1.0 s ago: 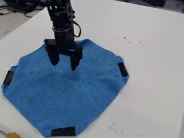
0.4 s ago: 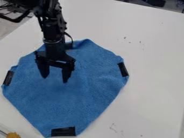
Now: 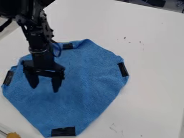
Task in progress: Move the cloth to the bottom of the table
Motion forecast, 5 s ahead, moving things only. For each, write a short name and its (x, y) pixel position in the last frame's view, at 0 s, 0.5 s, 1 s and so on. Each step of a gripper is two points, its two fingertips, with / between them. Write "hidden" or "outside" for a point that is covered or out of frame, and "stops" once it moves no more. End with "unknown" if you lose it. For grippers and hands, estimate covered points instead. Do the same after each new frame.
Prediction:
blue cloth: (66, 84) (66, 84) (68, 85) (74, 91) (80, 96) (79, 100) stops
black robot gripper: (34, 88)/(55, 92) (35, 101)/(56, 103) (41, 105)/(64, 105) (51, 112)/(75, 112) (62, 118)/(86, 118) (54, 105)/(79, 109) (50, 86)/(74, 92) (52, 84)/(75, 91) stops

